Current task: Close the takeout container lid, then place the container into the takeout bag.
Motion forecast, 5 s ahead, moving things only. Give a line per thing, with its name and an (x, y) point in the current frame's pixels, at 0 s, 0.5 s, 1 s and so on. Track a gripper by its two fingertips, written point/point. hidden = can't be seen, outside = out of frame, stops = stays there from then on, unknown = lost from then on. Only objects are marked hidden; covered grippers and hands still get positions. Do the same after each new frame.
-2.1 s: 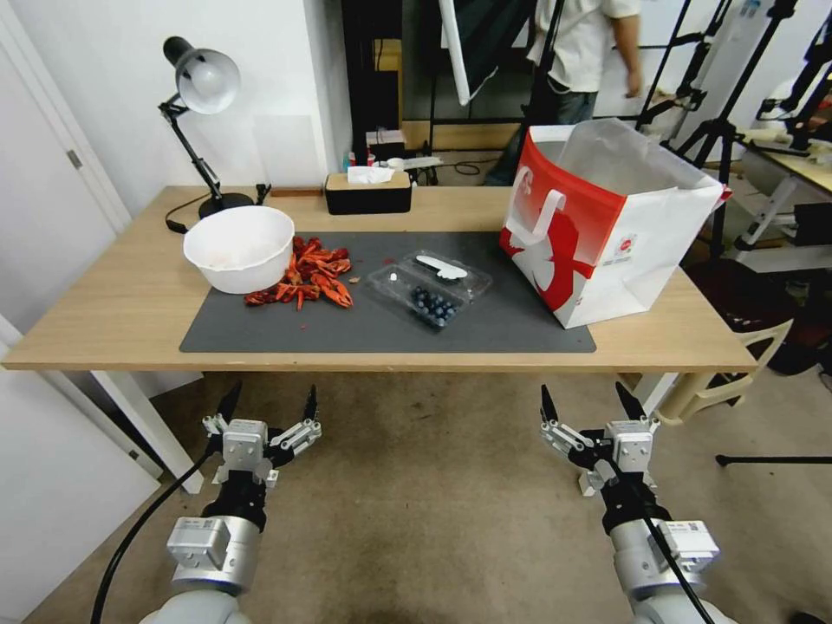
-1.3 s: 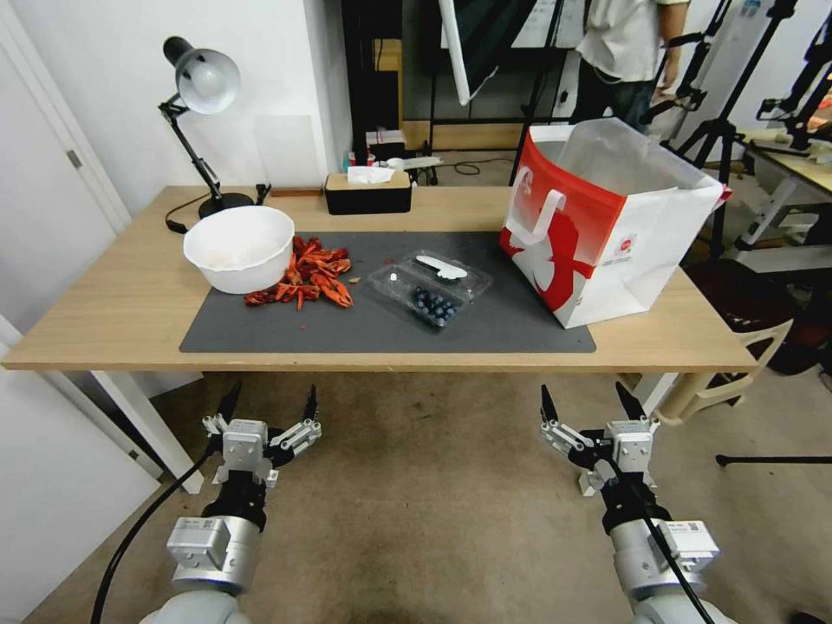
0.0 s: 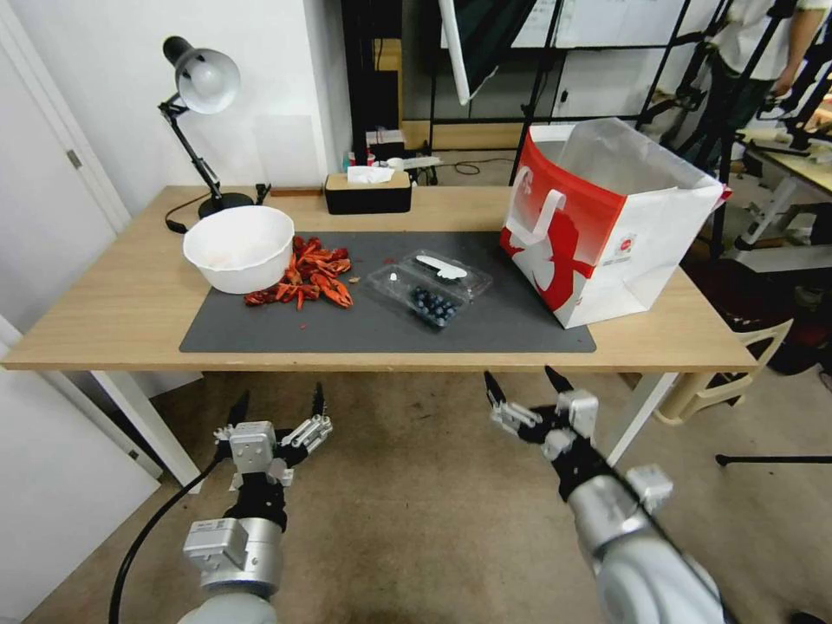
clear plastic blueberry container: (429, 289) (429, 288) (429, 288) (429, 287) (422, 289) (421, 291) (418, 296) (411, 298) (403, 303) stops
robot's left gripper: (253, 392)/(321, 383) (243, 392)/(311, 385) (236, 400)/(303, 390) (227, 405)/(295, 393) (223, 408)/(292, 395) (222, 411)/(291, 397) (221, 412)/(290, 398) (222, 414)/(291, 400) stops
robot's right gripper: (548, 374)/(489, 381) (519, 310)/(476, 309) (484, 305)/(446, 293) (466, 302)/(427, 291) (456, 302)/(418, 291) (443, 302)/(405, 294) (424, 315)/(385, 310) (407, 320)/(366, 316) (401, 335)/(358, 332) (412, 353)/(368, 351) (469, 346)/(420, 354)

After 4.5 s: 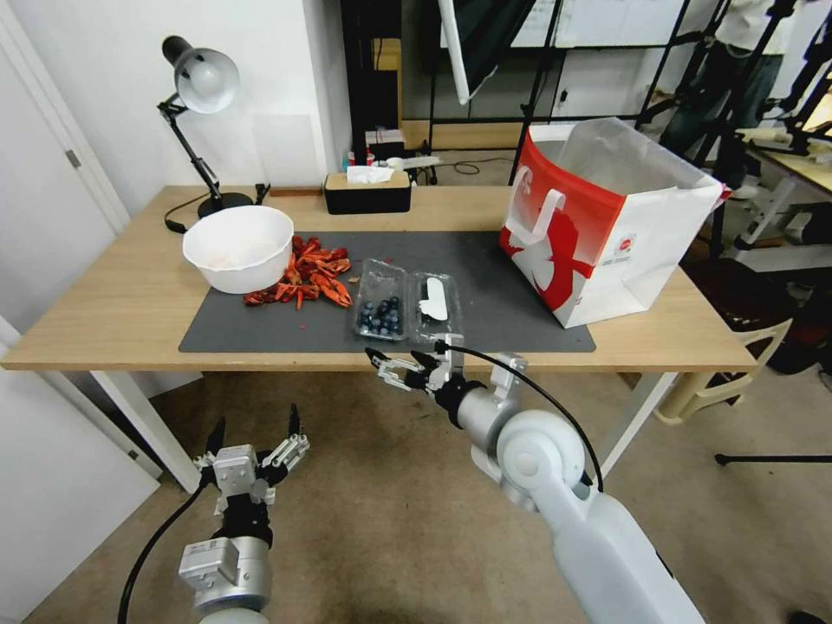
robot's right gripper: (412, 353)/(368, 351) (469, 346)/(420, 354) (522, 357)/(461, 369) (473, 380)/(423, 380) (411, 357)/(389, 325) (403, 348)/(390, 306) (411, 345)/(401, 302) (413, 348)/(403, 304) (420, 343)/(410, 300) (427, 334)/(415, 293) (445, 298)/(402, 280)

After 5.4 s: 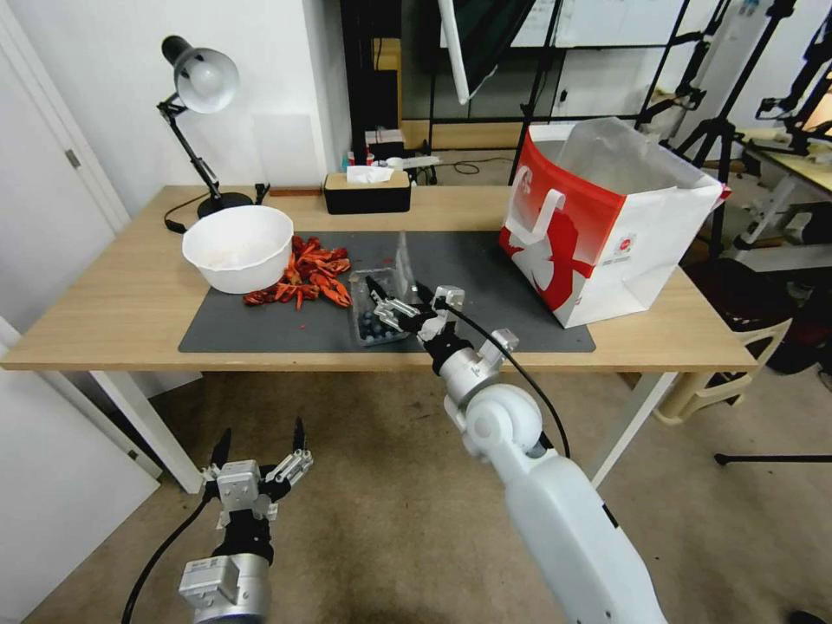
robot's left gripper: (230, 429)/(298, 418) (234, 434)/(301, 423) (236, 431)/(303, 420) (241, 420)/(306, 409) (257, 389)/(310, 368) (293, 351)/(325, 317) (297, 322)/(324, 289) (301, 305)/(327, 276) (323, 303)/(347, 278) (330, 308)/(357, 286) (337, 307)/(366, 287)
robot's right gripper: (415, 280)/(372, 278) (378, 289)/(345, 277) (367, 299)/(342, 272) (371, 302)/(360, 290) (376, 303)/(375, 302) (383, 310)/(383, 310) (382, 311)/(382, 310) (383, 313)/(383, 313) stops

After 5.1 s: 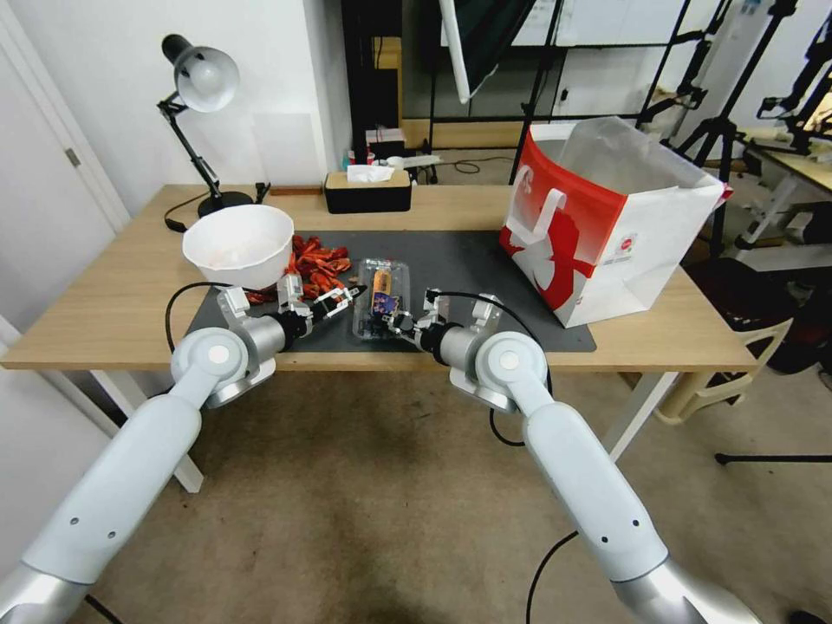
clear plastic blueberry container: (382, 300) (382, 300) (381, 300) (382, 299) (383, 303) (385, 306) (359, 306) (365, 290) (391, 211) (466, 154) (552, 102)
robot's left gripper: (337, 307)/(366, 287) (348, 312)/(379, 293) (362, 313)/(392, 295) (372, 306)/(386, 297) (377, 303)/(377, 302) (378, 305)/(378, 305) (353, 304)/(354, 304) (358, 290)/(358, 290) (383, 211)/(383, 211) (450, 86)/(450, 86) (535, 43)/(536, 43)
robot's right gripper: (378, 318)/(378, 317) (377, 318)/(377, 318) (378, 319)/(378, 319) (378, 321)/(378, 321) (379, 319)/(379, 319) (418, 306)/(418, 306) (475, 320)/(474, 320) (512, 381)/(473, 386) (518, 390)/(459, 397) (513, 391)/(455, 397) (508, 395)/(450, 402)

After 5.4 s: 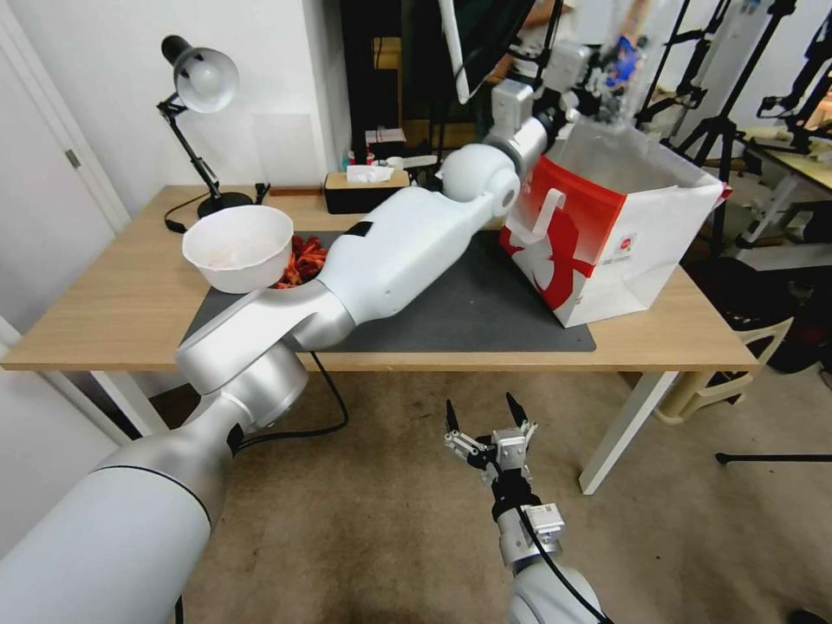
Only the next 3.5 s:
clear plastic blueberry container: (621, 61) (623, 120) (623, 168) (616, 179) (609, 189) stops
robot's left gripper: (624, 43)/(624, 43) (631, 101)/(639, 106) (608, 83)/(650, 106) (496, 107)/(554, 129) (369, 203)/(422, 219) (284, 310)/(341, 322) (254, 372)/(314, 376) (254, 373)/(314, 376)
robot's right gripper: (505, 395)/(448, 403) (508, 396)/(451, 404) (507, 396)/(450, 403) (509, 396)/(452, 403) (508, 391)/(450, 399) (522, 374)/(462, 383) (538, 370)/(478, 377) (538, 371)/(478, 377)

